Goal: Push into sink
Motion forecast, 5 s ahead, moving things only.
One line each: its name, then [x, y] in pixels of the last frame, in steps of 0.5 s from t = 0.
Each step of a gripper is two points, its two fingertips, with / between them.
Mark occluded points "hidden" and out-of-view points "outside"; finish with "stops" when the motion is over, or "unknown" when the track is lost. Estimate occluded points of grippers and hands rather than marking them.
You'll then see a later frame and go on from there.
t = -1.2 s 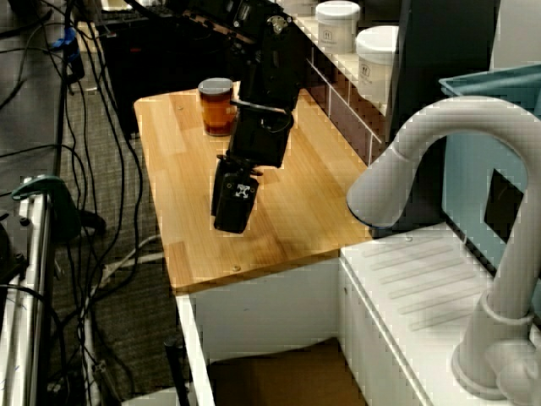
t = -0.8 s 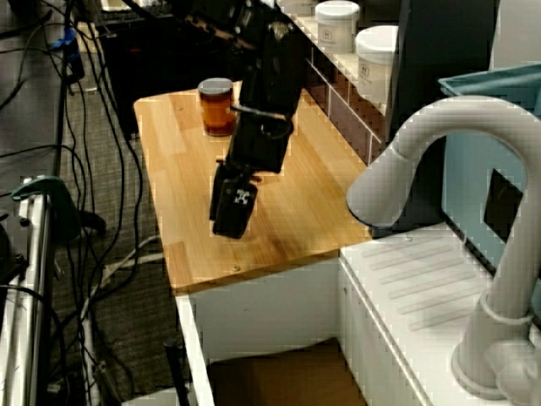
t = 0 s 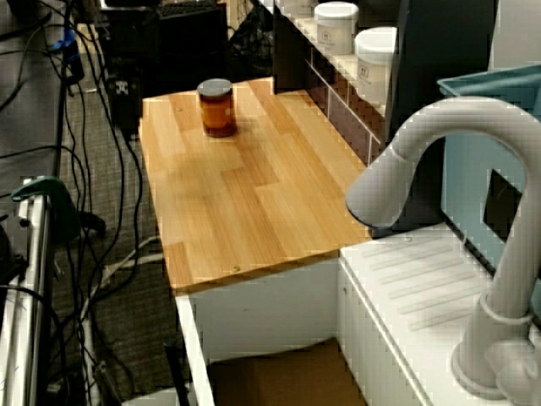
orange can with grey lid: [217, 107] [217, 107] [217, 107] [217, 107] [219, 116] [224, 138] [229, 159] [278, 296] [313, 380] [325, 385] [333, 388]
black robot gripper: [128, 140]/[133, 136] [187, 90]/[191, 87] [202, 86]/[206, 84] [202, 87]/[206, 85] [206, 98]/[210, 95] [214, 124]/[218, 120] [223, 150]/[227, 145] [223, 216]/[226, 211] [222, 260]/[225, 255] [220, 270]/[223, 265] [219, 277]/[222, 271]

